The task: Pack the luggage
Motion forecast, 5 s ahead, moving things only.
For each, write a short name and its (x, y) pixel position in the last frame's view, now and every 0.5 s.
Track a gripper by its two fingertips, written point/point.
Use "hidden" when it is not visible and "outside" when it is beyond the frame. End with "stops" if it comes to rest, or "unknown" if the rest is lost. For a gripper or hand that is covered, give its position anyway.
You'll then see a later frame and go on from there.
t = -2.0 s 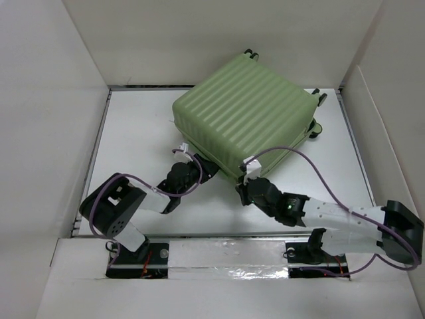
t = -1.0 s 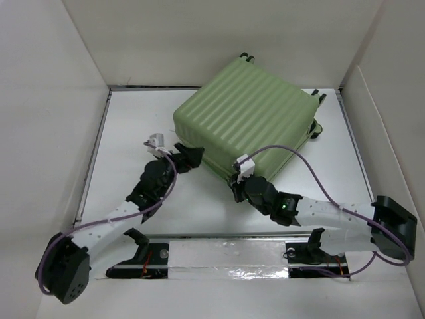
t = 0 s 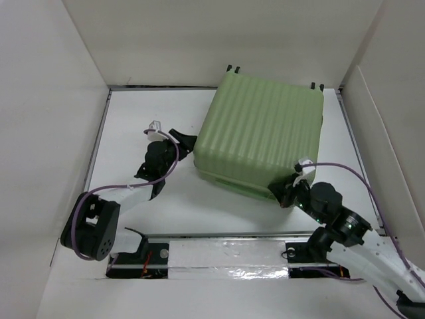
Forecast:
green ribbed suitcase: (260, 136) (264, 138) (264, 138) (263, 138) (246, 132) (235, 130) (238, 130) stops
robot's left gripper: (188, 143)/(197, 137) (192, 148)/(201, 143) (188, 146)/(197, 140) (190, 146)/(199, 141) (180, 146)/(189, 140) (171, 152)/(180, 145) (176, 152)/(185, 147) (176, 152)/(186, 148) (172, 153)/(182, 148) (175, 163)/(182, 160) (184, 165)/(190, 163)
robot's right gripper: (267, 186)/(267, 186) (263, 194)/(265, 193) (322, 120)/(331, 122) (323, 134)/(339, 145) (291, 115)/(307, 117) (278, 107)/(294, 107) (291, 114)/(291, 114) (274, 180)/(278, 179) (273, 181)/(278, 180) (274, 176)/(280, 175) (273, 175)/(273, 175)

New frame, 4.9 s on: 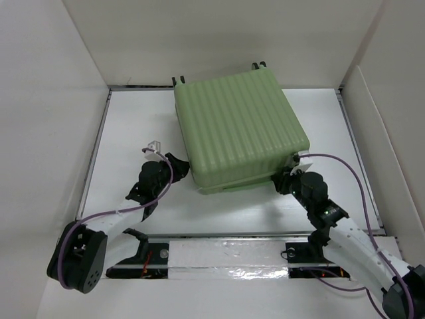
green ribbed suitcase: (240, 130) (245, 130) (251, 133) (259, 140) (267, 146) (267, 146) (267, 146) (267, 145) (265, 144) (233, 136) (216, 131)
robot's left gripper: (183, 165)/(189, 163) (190, 164)/(195, 162) (191, 160)/(197, 158) (178, 153)/(193, 145) (181, 110)/(195, 99) (193, 101)/(200, 93) (198, 99)/(205, 88) (198, 96)/(208, 86) (206, 90)/(211, 82) (155, 111)/(159, 103) (133, 133)/(141, 118)
robot's right gripper: (272, 175)/(275, 174) (249, 186)/(249, 186) (204, 189)/(204, 189) (212, 194)/(212, 194) (248, 210)/(248, 210) (246, 210)/(246, 210) (246, 207)/(246, 207) (242, 205)/(242, 205) (244, 204)/(244, 204) (247, 196)/(247, 196) (253, 180)/(253, 180)

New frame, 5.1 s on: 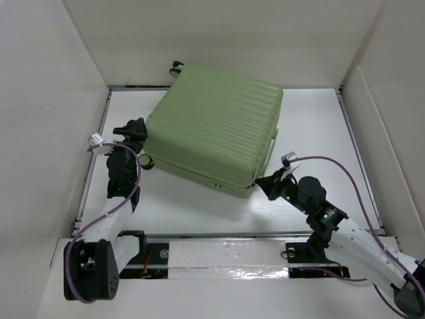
green ribbed suitcase: (216, 130) (217, 130) (215, 131) (215, 131) (215, 132) (218, 130) (226, 119) stops
robot's left gripper: (131, 133)/(141, 117) (142, 148)/(154, 136) (146, 138)/(148, 137) (177, 171)/(178, 171) (203, 196)/(205, 197) (216, 189)/(218, 190) (233, 184)/(235, 185) (184, 154)/(204, 152) (134, 124)/(144, 106) (143, 105)/(151, 88) (152, 103)/(158, 87)
robot's right gripper: (254, 180)/(254, 180) (257, 185)/(257, 185) (257, 187)/(257, 187) (257, 187)/(257, 187) (251, 195)/(251, 195) (245, 196)/(245, 196) (237, 186)/(237, 186) (226, 185)/(226, 185) (223, 187)/(223, 187) (221, 189)/(221, 189) (220, 190)/(220, 190)

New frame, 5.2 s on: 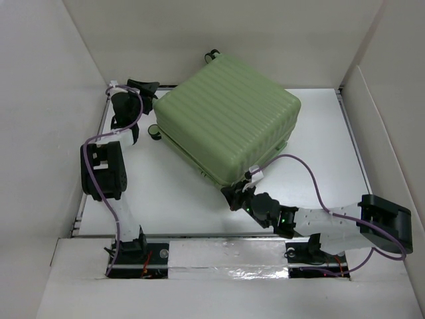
green ribbed suitcase: (228, 120) (226, 126) (251, 136) (269, 139) (278, 140) (281, 142) stops
robot's left gripper: (154, 98)/(158, 83) (149, 111)/(154, 100) (189, 146)/(198, 141) (198, 149)/(211, 142) (191, 135)/(209, 128) (196, 105)/(212, 98) (208, 101)/(217, 97) (208, 100)/(216, 97) (201, 100)/(212, 97) (202, 93)/(212, 88) (209, 92)/(218, 86)
robot's right gripper: (220, 190)/(220, 190) (222, 193)/(222, 193) (223, 186)/(223, 186) (216, 185)/(216, 185) (239, 199)/(239, 199) stops

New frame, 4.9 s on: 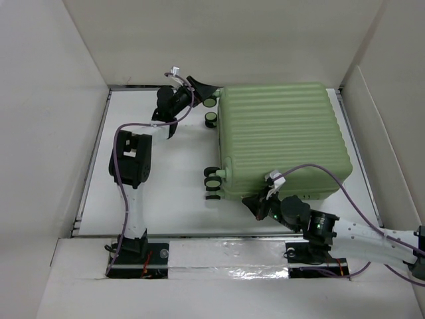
green ribbed suitcase: (282, 142) (282, 142) (269, 144) (224, 126) (206, 120) (205, 120) (205, 120) (207, 118) (212, 111) stops
robot's left gripper: (207, 93)/(216, 87) (212, 89)/(216, 84) (194, 101)/(197, 96) (138, 135)/(141, 127) (143, 148)/(156, 137) (190, 147)/(192, 148) (228, 170)/(230, 171) (242, 169)/(244, 170) (251, 154)/(253, 155) (211, 155)/(231, 160) (158, 152)/(176, 145)
robot's right gripper: (241, 201)/(241, 201) (241, 201)/(241, 201) (244, 205)/(244, 205) (246, 176)/(246, 176) (247, 165)/(247, 165) (250, 165)/(250, 165) (254, 165)/(254, 165) (246, 177)/(246, 177) (243, 165)/(243, 165) (241, 166)/(241, 166) (237, 169)/(237, 169)

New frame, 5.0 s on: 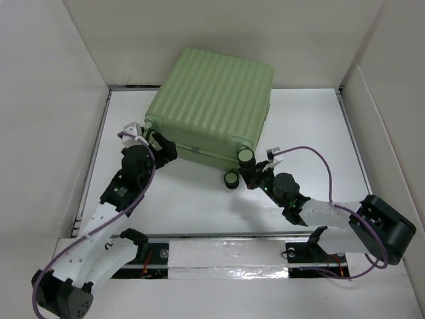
green ribbed suitcase: (212, 111) (212, 112) (215, 111) (226, 110) (267, 114) (266, 116) (264, 118) stops
robot's left gripper: (152, 152)/(173, 143) (127, 137)/(151, 128) (142, 140)/(157, 136) (160, 140)/(175, 139) (227, 155)/(238, 155) (223, 156)/(232, 154) (218, 162)/(228, 161) (185, 145)/(198, 143) (205, 160)/(207, 160) (216, 166)/(218, 167) (218, 168)/(219, 168)
robot's right gripper: (237, 169)/(237, 169) (236, 171)/(236, 171) (235, 171)/(235, 171) (249, 169)/(249, 169) (236, 163)/(236, 163) (207, 162)/(207, 162) (193, 182)/(201, 175) (211, 192)/(223, 183) (232, 175)/(234, 174) (222, 170)/(239, 162) (207, 164)/(226, 156)

